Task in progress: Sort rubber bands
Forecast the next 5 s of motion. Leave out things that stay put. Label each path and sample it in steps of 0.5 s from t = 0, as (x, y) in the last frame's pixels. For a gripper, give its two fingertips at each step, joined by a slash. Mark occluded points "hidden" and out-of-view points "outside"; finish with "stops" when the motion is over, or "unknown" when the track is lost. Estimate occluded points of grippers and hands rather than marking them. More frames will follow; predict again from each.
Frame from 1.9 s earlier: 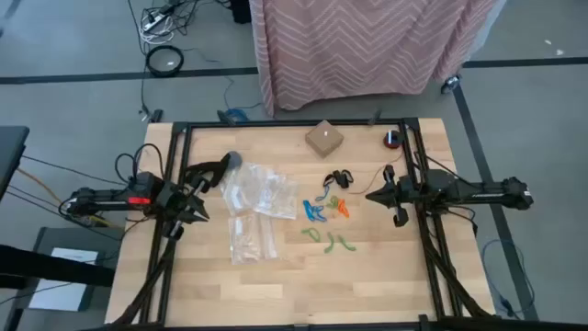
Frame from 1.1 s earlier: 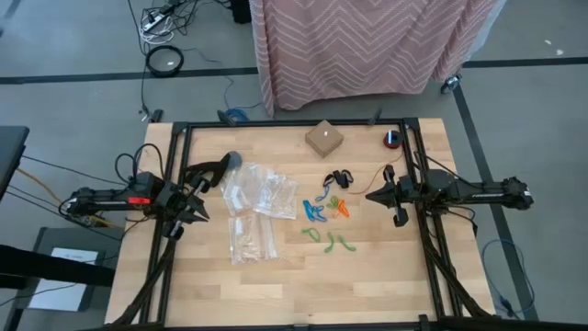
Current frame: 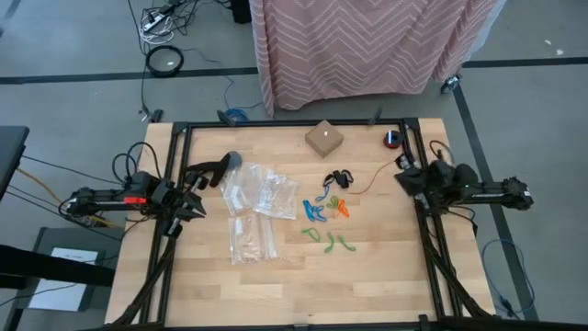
robot's left gripper: (206, 215)/(204, 217) (207, 187)/(206, 189) (227, 192)/(227, 195) (230, 213)/(230, 215) (233, 220)/(233, 221) (229, 236)/(229, 237) (228, 243)/(228, 244) (234, 248)/(234, 249) (234, 237)/(235, 238) (234, 230)/(235, 230) (231, 217)/(232, 218)
robot's right gripper: (395, 176)/(395, 176) (352, 178)/(351, 176) (299, 220)/(298, 213) (295, 236)/(294, 229) (297, 236)/(295, 229) (297, 237)/(295, 229) (297, 237)/(295, 229) (292, 229)/(292, 222) (268, 247)/(266, 237) (241, 265)/(239, 254) (235, 274)/(235, 263)

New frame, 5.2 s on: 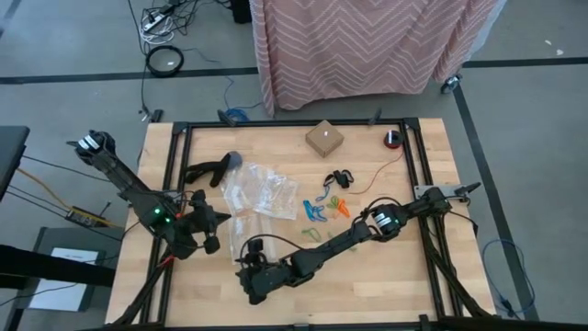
clear zip bag: (253, 237) (252, 236) (257, 229) (266, 224) (270, 224) (271, 224) (271, 220) (273, 220) (277, 224) (281, 227) (299, 232)
robot's left gripper: (231, 216)/(231, 217) (231, 216)/(231, 217) (231, 216)/(231, 217) (235, 220)/(236, 221) (238, 240)/(237, 243) (236, 238)/(235, 242) (236, 238)/(235, 242) (236, 238)/(235, 242) (236, 238)/(235, 242) (232, 236)/(231, 240) (226, 234)/(224, 239)
robot's right gripper: (236, 272)/(236, 261) (249, 260)/(249, 250) (267, 246)/(268, 240) (276, 240)/(276, 234) (271, 261)/(270, 250) (271, 257)/(270, 245) (271, 251)/(271, 240) (272, 237)/(272, 237) (257, 246)/(257, 246) (262, 236)/(262, 236) (270, 220)/(270, 220)

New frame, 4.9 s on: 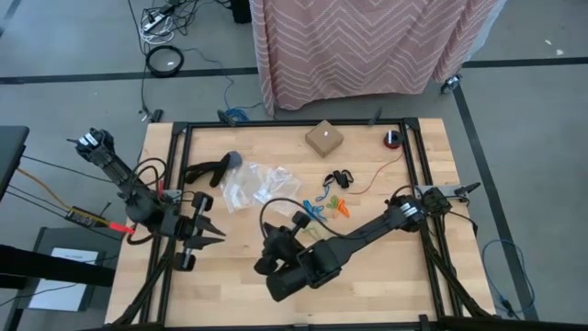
clear zip bag: (294, 231) (317, 237) (315, 229) (312, 229) (308, 230) stops
robot's left gripper: (225, 235)/(223, 240) (220, 212)/(219, 216) (225, 209)/(223, 213) (231, 208)/(228, 213) (235, 213)/(233, 219) (240, 217)/(238, 223) (242, 219)/(240, 224) (229, 223)/(226, 229) (230, 221)/(227, 226) (237, 221)/(234, 227) (240, 224)/(238, 230)
robot's right gripper: (266, 223)/(266, 223) (295, 216)/(295, 216) (293, 204)/(293, 204) (262, 204)/(262, 204) (279, 233)/(283, 225) (283, 246)/(288, 235) (280, 249)/(283, 238) (258, 287)/(254, 275) (315, 241)/(315, 230) (294, 255)/(295, 243) (288, 256)/(290, 241)

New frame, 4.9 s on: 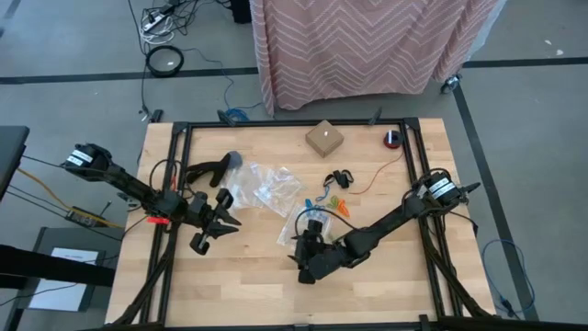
clear zip bag: (305, 231) (305, 231) (306, 229) (305, 227) (301, 233) (297, 241) (291, 238) (285, 235) stops
robot's left gripper: (240, 224)/(238, 230) (242, 224)/(239, 230) (242, 224)/(239, 229) (242, 223)/(240, 229) (242, 223)/(240, 229) (242, 224)/(239, 230) (245, 222)/(244, 228) (248, 223)/(246, 228) (248, 221)/(247, 227) (247, 223)/(247, 226) (252, 226)/(253, 230)
robot's right gripper: (289, 256)/(291, 241) (288, 252)/(292, 237) (290, 252)/(294, 238) (297, 238)/(297, 237) (277, 243)/(277, 243) (266, 230)/(266, 230) (266, 225)/(266, 225) (265, 248)/(267, 240) (266, 245)/(270, 235) (270, 247)/(273, 237) (272, 249)/(275, 239)

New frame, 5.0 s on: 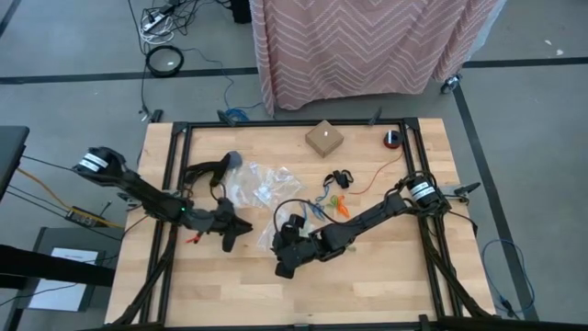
clear zip bag: (284, 234) (285, 235) (285, 235) (285, 234) (286, 233) (287, 233) (289, 232) (292, 232) (294, 231) (297, 231) (300, 230)
robot's left gripper: (252, 226)/(253, 230) (257, 234)/(258, 238) (254, 242)/(253, 247) (258, 235)/(258, 240) (259, 232)/(259, 237) (262, 232)/(261, 236) (265, 235)/(265, 238) (267, 240)/(266, 243) (273, 244)/(273, 247) (273, 242)/(273, 242) (280, 237)/(280, 237)
robot's right gripper: (272, 249)/(275, 239) (275, 256)/(277, 244) (276, 256)/(279, 246) (277, 260)/(279, 249) (276, 261)/(279, 250) (276, 261)/(278, 251) (275, 261)/(278, 251) (275, 261)/(278, 251) (274, 265)/(277, 254) (276, 268)/(279, 258) (285, 254)/(288, 247)

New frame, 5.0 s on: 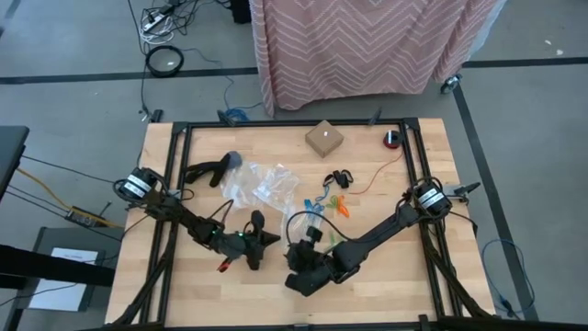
robot's left gripper: (280, 237)/(280, 237) (283, 238)/(283, 238) (276, 231)/(276, 233) (267, 234)/(268, 236) (263, 228)/(266, 234) (267, 231)/(271, 237) (265, 234)/(269, 240) (264, 238)/(268, 244) (264, 243)/(268, 249) (268, 241)/(273, 246) (273, 242)/(273, 243)
robot's right gripper: (285, 254)/(288, 247) (287, 249)/(291, 243) (290, 254)/(293, 248) (294, 266)/(297, 259) (296, 277)/(299, 268) (296, 277)/(299, 269) (295, 282)/(298, 273) stops

